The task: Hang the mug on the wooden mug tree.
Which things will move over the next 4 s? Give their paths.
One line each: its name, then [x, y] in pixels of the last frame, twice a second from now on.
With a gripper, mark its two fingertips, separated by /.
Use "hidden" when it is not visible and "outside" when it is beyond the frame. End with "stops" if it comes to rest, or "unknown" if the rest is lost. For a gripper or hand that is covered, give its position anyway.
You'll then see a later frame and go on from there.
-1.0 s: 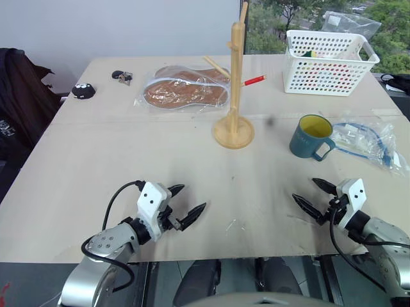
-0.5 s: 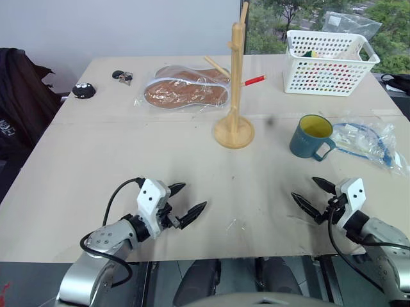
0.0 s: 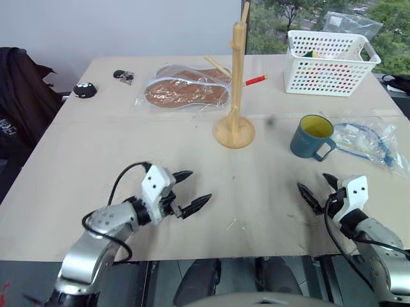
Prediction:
teal mug with yellow interior: [311, 137] [311, 137] [311, 137] [305, 143] [285, 120] [275, 104] [264, 95] [254, 100] [252, 106]
left gripper: [193, 172]/[212, 194] [221, 155]/[237, 184] [242, 145]/[256, 177] [238, 141]/[253, 173] [195, 114]/[227, 127] [195, 111]/[230, 127] [200, 108]/[236, 127] [198, 112]/[234, 130] [193, 125]/[226, 142]
right gripper: [297, 183]/[322, 173] [306, 164]/[331, 160] [314, 150]/[334, 149] [320, 145]/[327, 142] [296, 106]/[297, 102] [280, 85]/[282, 80] [268, 74]/[269, 70] [271, 79]/[276, 65] [287, 83]/[297, 52]

